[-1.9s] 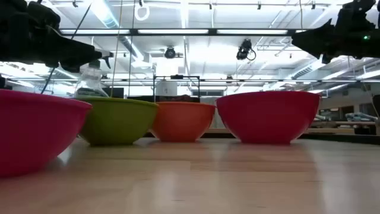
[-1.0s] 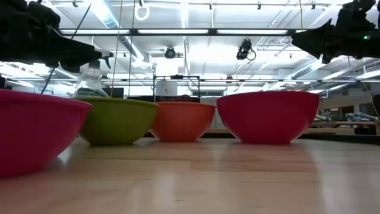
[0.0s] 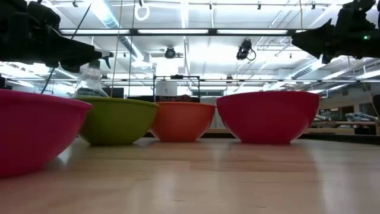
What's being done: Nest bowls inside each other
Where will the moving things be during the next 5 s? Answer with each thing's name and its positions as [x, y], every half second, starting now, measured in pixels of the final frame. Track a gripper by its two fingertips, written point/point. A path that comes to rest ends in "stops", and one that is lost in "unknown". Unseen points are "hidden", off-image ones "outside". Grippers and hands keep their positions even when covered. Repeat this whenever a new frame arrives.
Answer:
orange bowl: [181, 121] [181, 121] [181, 121] [181, 121] [181, 121] [180, 121] [177, 122] [175, 122] [176, 122] [183, 94] [229, 71]
robot's left gripper: [100, 56]/[93, 50] [101, 51]/[94, 42] [101, 42]/[94, 29] [111, 19]/[109, 8] [126, 4]/outside [131, 14]/[132, 4] [132, 13]/[133, 2] [132, 13]/[133, 3] stops
robot's right gripper: [292, 36]/[292, 41] [292, 36]/[292, 41] [299, 22]/[299, 29] [263, 18]/[265, 24] [211, 64]/[212, 64] [192, 90]/[189, 85] [191, 115]/[188, 110] [189, 102]/[187, 97] [184, 117]/[183, 112] [182, 99]/[182, 98] [223, 67]/[223, 67]

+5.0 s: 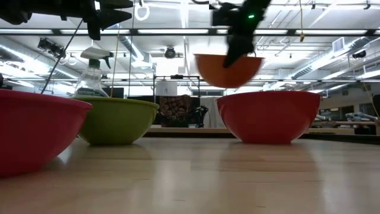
orange bowl: [229, 71] [264, 105] hidden hidden hidden hidden hidden hidden hidden hidden hidden
green bowl: [112, 121] [112, 121] [112, 121] [112, 121] [112, 121] [131, 122] [152, 100] [190, 70] [246, 95] hidden hidden
robot's left gripper: [132, 15]/[133, 5] [132, 15]/[133, 5] [132, 15]/[133, 5] [132, 15]/[133, 5] [132, 15]/[133, 4] [133, 31]/[135, 23] [135, 36]/[138, 29] [136, 32]/[140, 25] stops
robot's right gripper: [223, 67]/[223, 67] [259, 100]/[259, 99] [268, 95]/[265, 95] [198, 61]/[195, 61] [134, 94]/[131, 88] [137, 111]/[136, 109] [155, 98]/[155, 97] [184, 61]/[184, 60] [241, 85]/[241, 84] [256, 110]/[255, 108] [231, 71]/[230, 70]

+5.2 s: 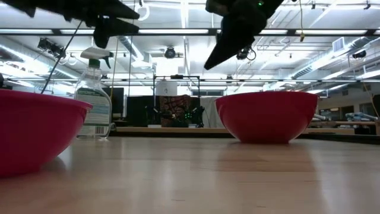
teal bowl: hidden hidden hidden hidden hidden [107, 118] [221, 68] [260, 73] hidden hidden hidden
robot's left gripper: [139, 29]/[139, 18] [68, 81]/[58, 74] [61, 110]/[49, 108] [64, 107]/[54, 107] [63, 117]/[55, 117] [111, 96]/[111, 96] [203, 57]/[203, 57] [245, 85]/[245, 85] [239, 91]/[246, 91] [220, 75]/[220, 74] [138, 73]/[132, 61]
robot's right gripper: [206, 64]/[205, 67] [196, 59]/[193, 62] [206, 73]/[201, 74] [202, 68]/[199, 70] [205, 69]/[200, 70] [215, 61]/[209, 63] [264, 4]/[262, 8] [273, 10]/[271, 15] [273, 11]/[271, 15] [274, 32]/[273, 34] [274, 36]/[272, 38]

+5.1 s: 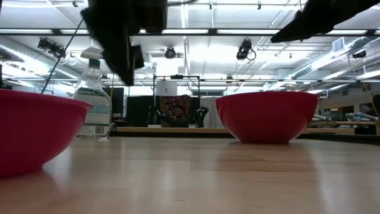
pink bowl: [28, 132] [28, 132] [68, 119] [167, 87] [226, 67] hidden hidden hidden hidden hidden hidden
robot's left gripper: [129, 84]/[124, 72] [89, 100]/[68, 80] [61, 134]/[45, 129] [165, 115]/[166, 115] [228, 68]/[229, 68] [248, 96]/[249, 96] [239, 103]/[247, 101] [214, 75]/[216, 75] [159, 40]/[161, 37] [115, 48]/[115, 43] [97, 31]/[94, 25]
robot's right gripper: [273, 38]/[270, 40] [266, 50]/[265, 51] [264, 51]/[262, 53] [268, 34]/[266, 37] [290, 62]/[287, 65] [314, 61]/[305, 68] [318, 57]/[308, 65] [297, 43]/[293, 49] [280, 24]/[279, 30] [286, 32]/[284, 39] [293, 34]/[292, 40]

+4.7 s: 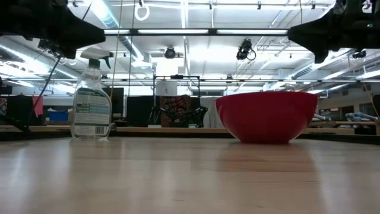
robot's left gripper: [106, 38]/[105, 33] [89, 36]/[84, 30] [83, 41]/[76, 36] [96, 41]/[91, 36] stops
robot's right gripper: [290, 31]/[288, 36] [295, 30]/[293, 36] [298, 25]/[297, 31] stops

